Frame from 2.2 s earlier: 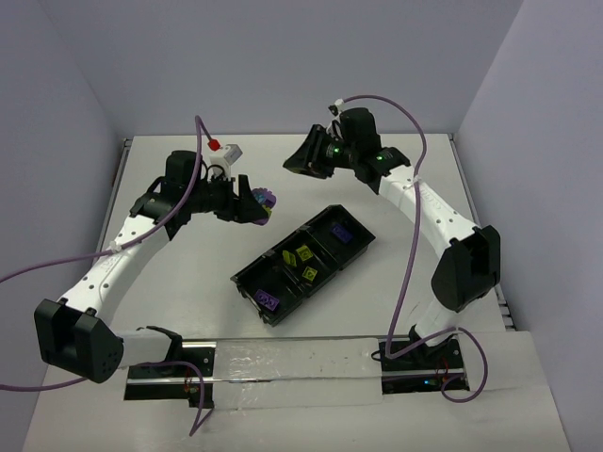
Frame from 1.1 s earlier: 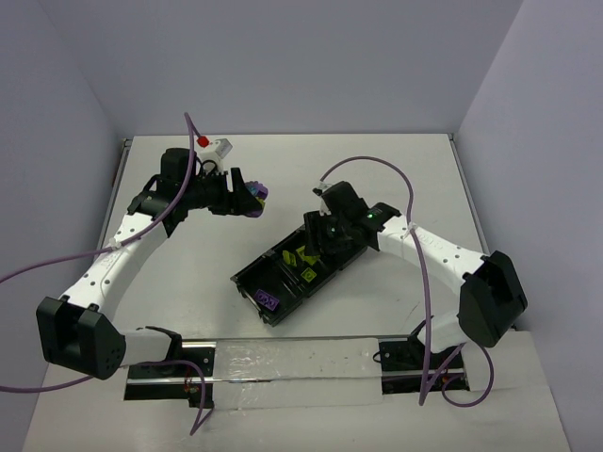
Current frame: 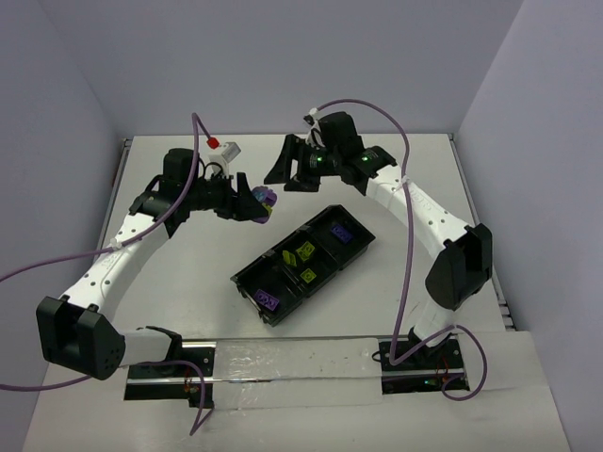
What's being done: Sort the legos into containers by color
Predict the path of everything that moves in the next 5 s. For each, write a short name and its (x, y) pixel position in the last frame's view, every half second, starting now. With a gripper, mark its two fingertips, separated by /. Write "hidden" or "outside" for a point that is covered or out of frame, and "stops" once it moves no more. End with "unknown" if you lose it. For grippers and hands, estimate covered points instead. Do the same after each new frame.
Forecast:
purple flower-print lego: (264, 197) (264, 197) (265, 197) (288, 175) (288, 170) (286, 170) (289, 167) (316, 155) (334, 207) (294, 258) (279, 296)
long lime lego brick: (260, 207) (260, 207) (261, 208) (283, 186) (284, 181) (282, 183) (282, 187) (281, 197) (267, 189) (249, 181) (246, 181)
purple lego with orange pattern: (257, 216) (257, 216) (258, 216) (280, 194) (281, 189) (280, 191) (279, 195) (277, 204) (264, 197) (246, 189) (243, 189)
robot's left gripper: (253, 208)/(268, 212) (253, 208)/(267, 212) (248, 204)/(269, 209) (238, 191)/(253, 189) (261, 189)/(260, 184) (276, 187)/(274, 181) (279, 182)/(278, 180) (278, 196)/(278, 194) (264, 188)/(267, 186) (241, 179)/(245, 176) (238, 181)/(242, 176)
robot's right gripper: (265, 182)/(284, 188) (258, 192)/(269, 196) (260, 191)/(269, 194) (293, 167)/(299, 171) (290, 163)/(293, 166) (287, 165)/(290, 168) (287, 164)/(290, 167) (314, 145)/(318, 150) (341, 209)/(351, 211) (287, 256)/(296, 251) (266, 277)/(283, 264)

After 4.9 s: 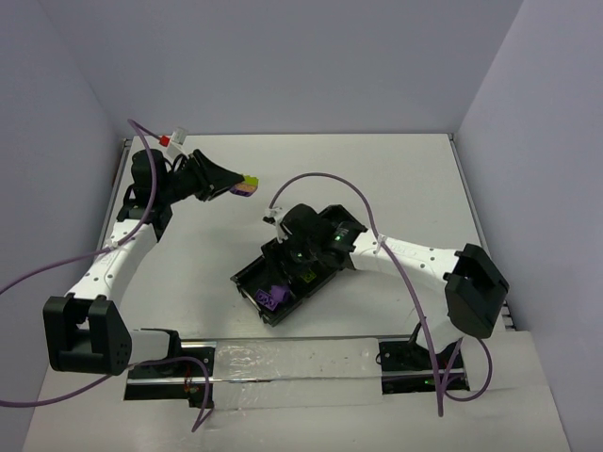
purple flower-print lego: (280, 294) (273, 304) stops
long lime lego brick: (245, 181) (248, 182) (251, 185) (251, 186) (251, 185) (254, 181) (256, 178) (258, 174) (264, 160) (307, 200) (307, 248)
purple lego with orange pattern: (242, 189) (245, 190) (249, 194) (250, 195) (249, 195) (251, 191) (255, 187) (256, 187) (257, 194) (250, 220) (256, 255)
robot's left gripper: (238, 181)/(242, 176) (241, 181)/(244, 177) (248, 182)/(249, 179) (247, 183)/(248, 181) (247, 183)/(248, 181) (246, 187)/(250, 180) (247, 186)/(249, 181) (250, 182)/(251, 179) (250, 191)/(252, 189) (242, 217)/(246, 214) (248, 253)/(254, 250)
robot's right gripper: (269, 281)/(285, 269) (271, 217)/(288, 212) (262, 186)/(273, 187) (257, 185)/(261, 186) (258, 184)/(261, 186) (261, 181)/(265, 183) (265, 178)/(269, 180) (267, 175)/(271, 178) (274, 159)/(276, 164) (311, 199)/(320, 200) (311, 249)/(322, 246)

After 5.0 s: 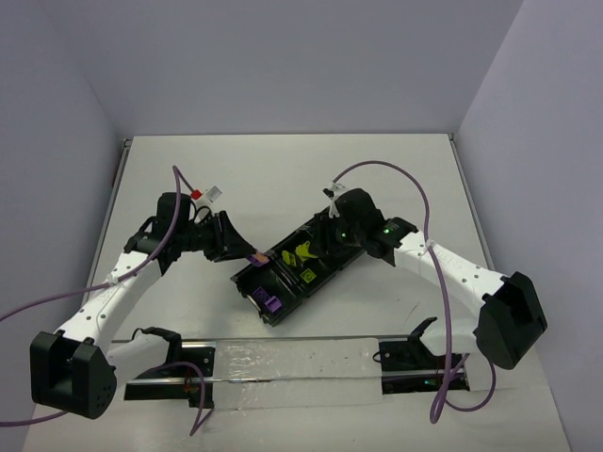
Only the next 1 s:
long lime lego brick: (307, 251) (316, 268) (317, 269)
purple lego with orange pattern: (256, 257) (259, 268) (256, 285)
robot's left gripper: (248, 253)/(254, 250) (246, 263)/(265, 256) (236, 248)/(259, 241)
robot's right gripper: (308, 249)/(324, 246) (312, 234)/(342, 230) (326, 219)/(357, 220)

